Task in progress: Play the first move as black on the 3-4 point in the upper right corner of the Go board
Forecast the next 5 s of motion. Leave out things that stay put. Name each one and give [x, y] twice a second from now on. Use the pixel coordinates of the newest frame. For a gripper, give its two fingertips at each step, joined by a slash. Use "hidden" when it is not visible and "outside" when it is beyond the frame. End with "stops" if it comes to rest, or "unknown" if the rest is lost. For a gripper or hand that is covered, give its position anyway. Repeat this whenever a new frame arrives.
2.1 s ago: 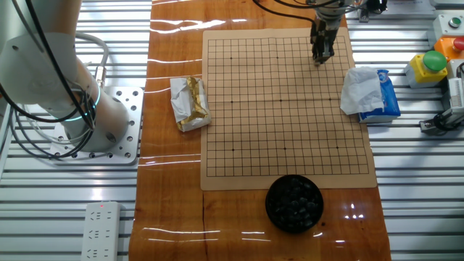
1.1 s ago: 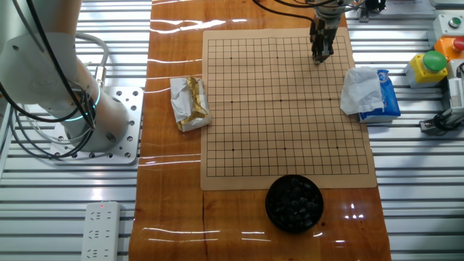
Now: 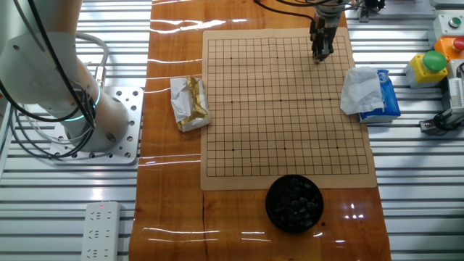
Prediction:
gripper: [317, 60]/[318, 65] [317, 60]/[318, 65] [317, 59]/[318, 65] [317, 59]/[318, 65] [317, 59]/[318, 65] [317, 58]/[319, 66] [315, 54]/[317, 65] [312, 55]/[313, 63] [306, 71]/[306, 74] [303, 92]/[303, 92] [305, 97]/[305, 97]

